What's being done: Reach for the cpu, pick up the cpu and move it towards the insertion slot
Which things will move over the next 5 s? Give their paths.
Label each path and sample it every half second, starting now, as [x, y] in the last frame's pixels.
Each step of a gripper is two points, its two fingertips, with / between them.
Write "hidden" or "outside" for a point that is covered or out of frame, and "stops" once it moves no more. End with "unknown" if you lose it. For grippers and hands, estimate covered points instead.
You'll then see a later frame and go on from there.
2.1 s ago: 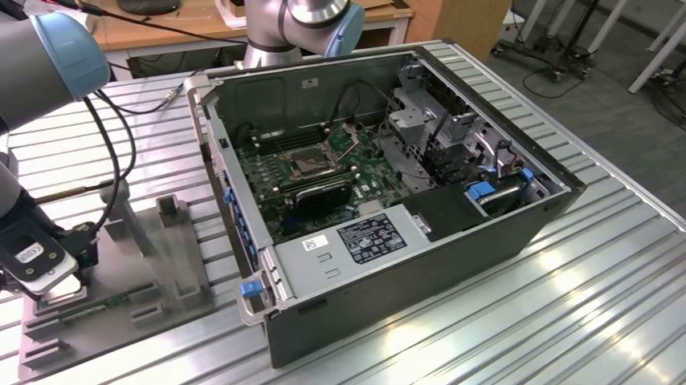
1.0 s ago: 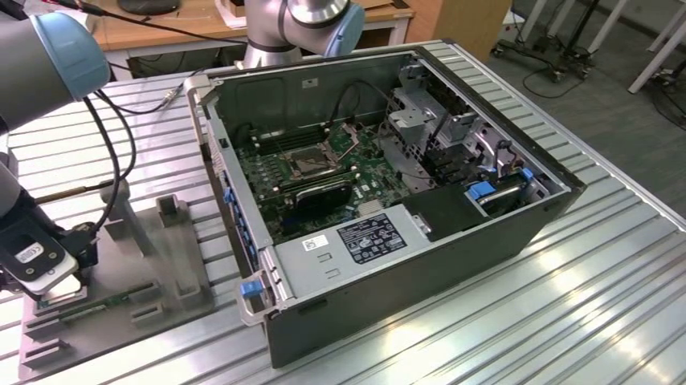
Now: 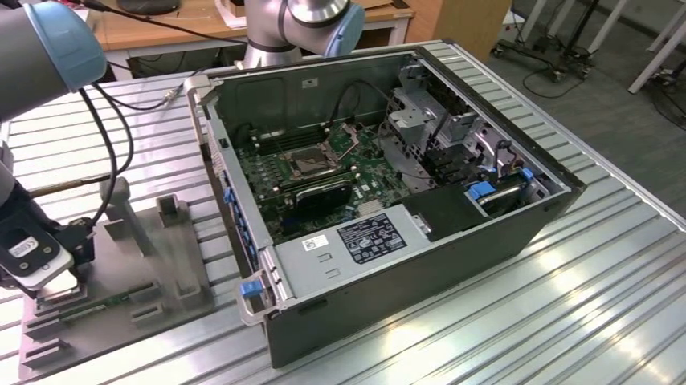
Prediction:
silver square CPU: [56, 280] [55, 279] [54, 278] [54, 277] [53, 276] [51, 275] [51, 274] [50, 273] [49, 272] stops
gripper: [83, 276]/[42, 289] [82, 276]/[42, 289] [82, 276]/[42, 289] [81, 274]/[40, 287] [79, 273]/[38, 286] [78, 272]/[37, 285] [78, 272]/[37, 285] [78, 272]/[37, 285] [76, 270]/[35, 283] [75, 268]/[33, 281] [73, 266]/[30, 279]

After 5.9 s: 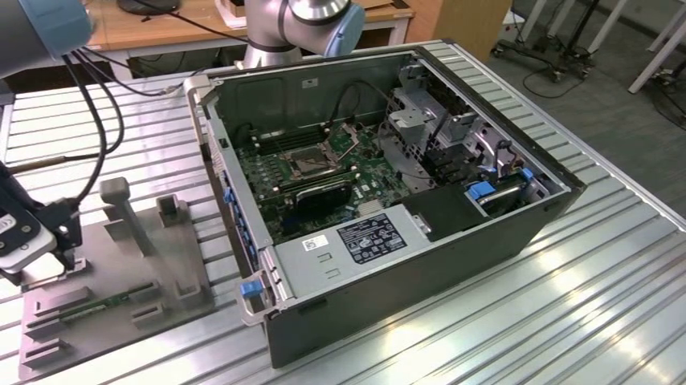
silver square CPU: [42, 265] [40, 264] [39, 263] [37, 261] [36, 260] [35, 259] stops

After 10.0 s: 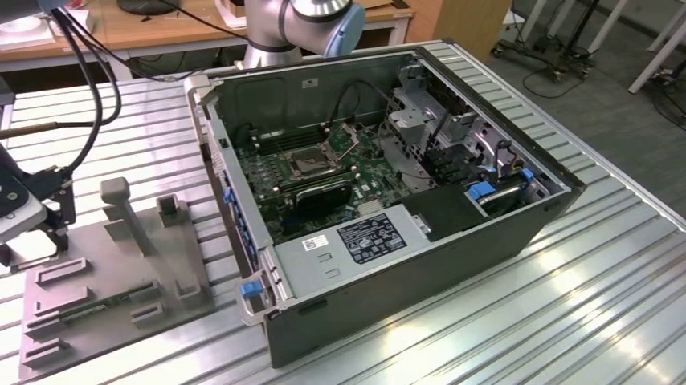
silver square CPU: [31, 246] [27, 241] [23, 236] [19, 231] [16, 227] [14, 225] [13, 224] [12, 222] stops
gripper: [63, 244]/[17, 257] [59, 239]/[12, 252] [55, 234]/[6, 247] [51, 230]/[2, 243] [48, 227]/outside [48, 226]/outside [48, 226]/outside [47, 225]/outside stops

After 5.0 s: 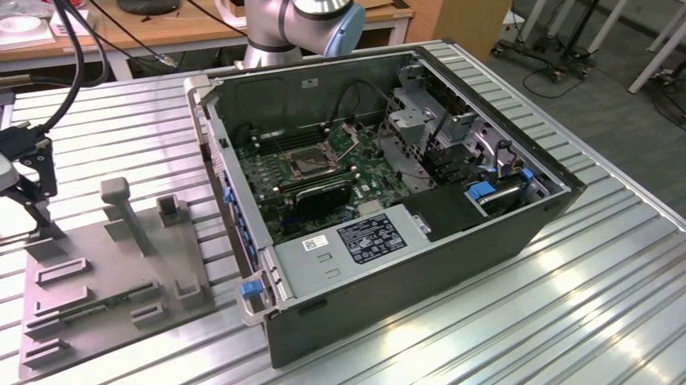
silver square CPU: [11, 218] [11, 218] [10, 216] [8, 213] [11, 212] [15, 212] [19, 210] [23, 209] [27, 208] [27, 206] [32, 205]
gripper: [46, 221]/outside [47, 221]/outside [45, 218]/outside [43, 216]/outside [44, 215]/outside [50, 213]/outside [58, 211]/[7, 224] [61, 210]/[11, 222] [61, 207]/[10, 220] [62, 205]/[11, 218] [66, 204]/[16, 217]

